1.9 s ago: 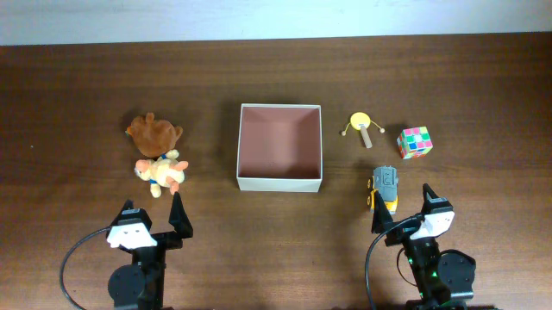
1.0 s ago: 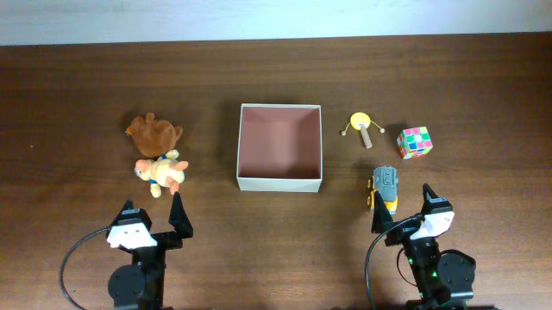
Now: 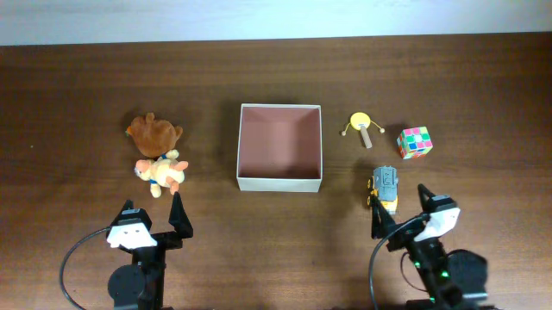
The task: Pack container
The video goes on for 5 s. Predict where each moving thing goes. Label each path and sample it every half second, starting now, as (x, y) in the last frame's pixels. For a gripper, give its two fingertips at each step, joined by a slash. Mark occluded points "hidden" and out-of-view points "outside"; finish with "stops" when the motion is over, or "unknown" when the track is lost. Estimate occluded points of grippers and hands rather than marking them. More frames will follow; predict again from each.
yellow and grey toy truck: (383, 189) (383, 189) (383, 189) (383, 189) (383, 189) (383, 189) (383, 189) (386, 189) (388, 188) (379, 161) (316, 127)
robot's right gripper: (375, 195)/(416, 186) (397, 155)/(448, 144) (401, 122)/(449, 114) (408, 120)/(454, 114) (378, 133)/(420, 129) (365, 179)/(403, 178) (361, 191)/(397, 192) (372, 191)/(400, 191) (375, 188)/(397, 187) (362, 161)/(383, 161) (290, 122)/(307, 115)

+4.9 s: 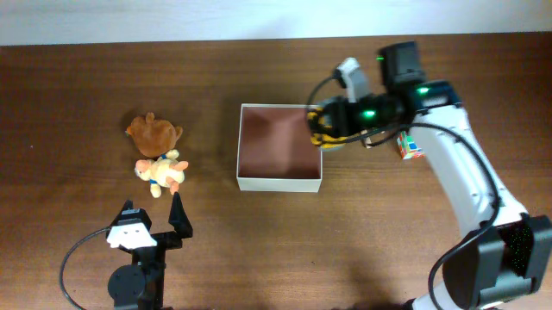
yellow and grey toy truck: (328, 127) (269, 129) (264, 130) (260, 132) (258, 133) (258, 133) (257, 133) stops
robot's right gripper: (309, 123)/(326, 117) (252, 126)/(273, 119) (248, 130)/(269, 127) (244, 127)/(269, 123) (242, 126)/(269, 121) (268, 123)/(282, 120) (275, 139)/(289, 136) (265, 138)/(279, 135) (266, 141)/(280, 138) (271, 109)/(291, 104) (376, 72)/(416, 87)

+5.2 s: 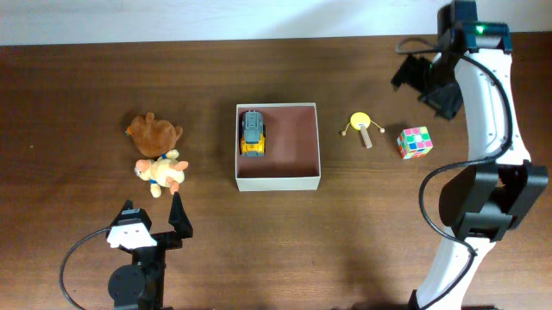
multicoloured puzzle cube: (415, 142) (415, 142) (415, 142) (415, 142) (415, 143) (415, 143) (412, 141) (399, 133) (394, 130) stops
robot's right gripper: (395, 89)/(430, 111) (387, 125)/(413, 153) (393, 120)/(416, 150) (403, 127)/(430, 153) (404, 134)/(427, 156) (405, 137)/(424, 149) (398, 137)/(419, 146) (390, 109)/(411, 116) (382, 113)/(411, 114) (379, 128)/(407, 128) (380, 131)/(402, 132)

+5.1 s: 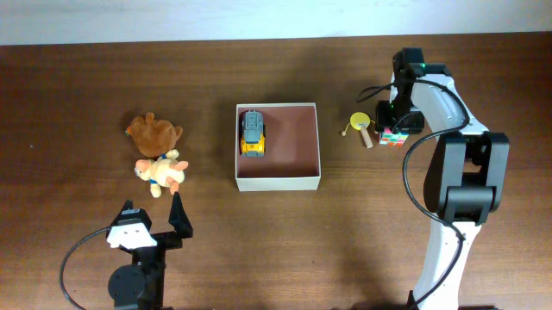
multicoloured puzzle cube: (394, 130) (396, 135) (379, 106) (344, 109) (307, 119) (299, 123) (301, 126) (303, 128) (306, 129) (308, 129) (311, 128)
robot's right gripper: (381, 131)/(402, 132) (384, 134)/(403, 136) (367, 107)/(385, 110) (285, 103)/(302, 99) (279, 122)/(299, 118) (288, 124)/(308, 121) (284, 123)/(311, 120) (274, 127)/(289, 124) (273, 128)/(284, 126) (279, 128)/(289, 126) (279, 127)/(292, 123)

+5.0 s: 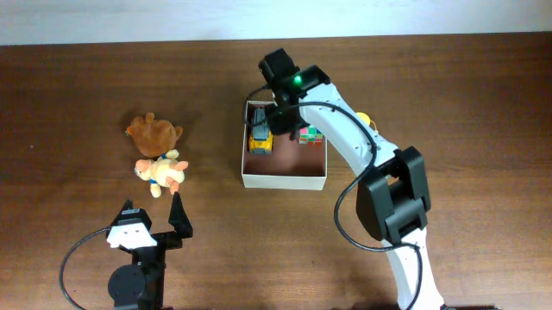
yellow rattle drum with wooden handle: (362, 127) hidden (362, 127) (362, 127) (362, 127) (362, 127) (361, 127) (362, 129) (359, 105) (305, 98) (275, 107)
robot's right gripper: (277, 126)/(290, 122) (309, 87)/(332, 81) (372, 96)/(403, 93) (357, 139)/(383, 136) (353, 141)/(374, 137) (356, 135)/(368, 133) (361, 138)/(365, 137) (363, 142)/(365, 141) (365, 117)/(367, 117) (307, 105)/(309, 104) (268, 126)/(270, 126)

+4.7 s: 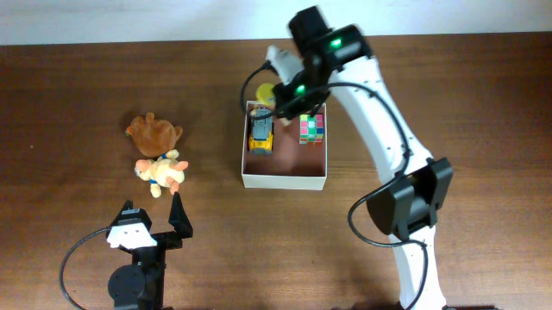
yellow rattle drum with wooden handle: (271, 101) (277, 111) (283, 121) (286, 127) (286, 132) stops
robot's left gripper: (132, 202)/(175, 195) (132, 202)/(175, 195) (132, 202)/(175, 195) (132, 202)/(175, 195) (132, 202)/(175, 195) (132, 202)/(175, 195) (132, 202)/(175, 195) (129, 196)/(174, 190) (119, 172)/(169, 170) (152, 160)/(193, 156) (167, 172)/(199, 167)
robot's right gripper: (275, 114)/(278, 113) (275, 132)/(278, 131) (284, 126)/(286, 125) (285, 133)/(289, 133) (273, 132)/(296, 129) (298, 87)/(336, 82) (404, 73)/(450, 84) (414, 90)/(459, 100) stops

